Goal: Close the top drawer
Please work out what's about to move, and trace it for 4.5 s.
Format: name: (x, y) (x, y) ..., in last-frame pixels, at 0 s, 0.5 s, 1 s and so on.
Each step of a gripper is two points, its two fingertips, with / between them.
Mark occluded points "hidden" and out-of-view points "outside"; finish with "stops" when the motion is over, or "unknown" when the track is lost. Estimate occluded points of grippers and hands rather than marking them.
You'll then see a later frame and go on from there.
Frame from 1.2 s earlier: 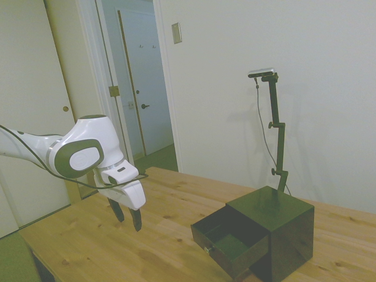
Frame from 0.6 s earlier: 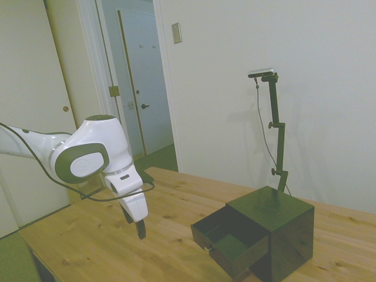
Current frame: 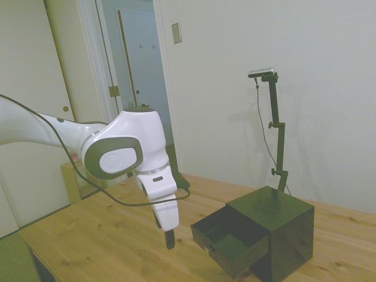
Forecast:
black drawer with metal knob: (231, 239) (231, 239) (231, 239) (231, 239) (232, 237) (237, 233) (246, 230) (255, 225) (265, 220) (267, 219)
gripper: (172, 246)/(163, 227) (182, 252)/(172, 232) (183, 252)/(174, 235) (188, 248)/(183, 239) (196, 240)/(196, 240) (205, 236)/(205, 236) (215, 234)/(215, 234) (227, 231)/(227, 231) (238, 222)/(238, 222) (238, 222)/(238, 222)

